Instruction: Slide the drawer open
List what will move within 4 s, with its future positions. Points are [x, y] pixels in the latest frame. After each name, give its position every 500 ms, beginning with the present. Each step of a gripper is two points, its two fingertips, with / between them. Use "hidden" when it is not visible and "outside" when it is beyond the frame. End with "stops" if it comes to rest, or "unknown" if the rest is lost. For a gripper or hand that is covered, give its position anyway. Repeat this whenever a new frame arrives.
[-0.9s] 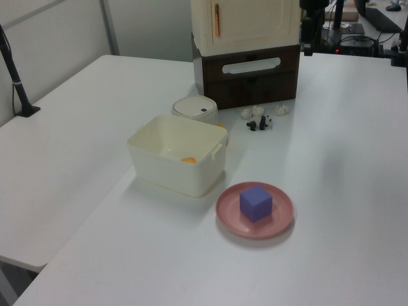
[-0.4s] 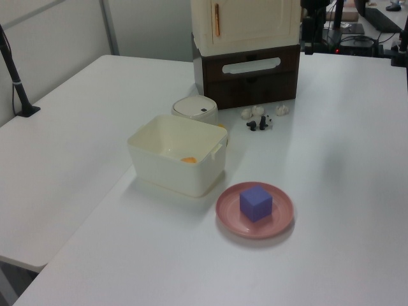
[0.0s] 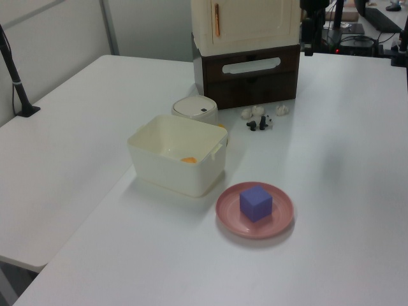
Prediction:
brown drawer with white handle: [251, 64] [251, 64] [251, 64] [251, 64] [252, 65] [254, 72] [257, 79] stops
gripper: [318, 43]/[309, 55] [304, 48]/[300, 60] [274, 45]/[274, 61] [262, 61]/[262, 78] [260, 71]/[260, 80] [263, 81]/[264, 84] [263, 93]/[263, 101] [290, 58]/[282, 73] [305, 45]/[295, 57]

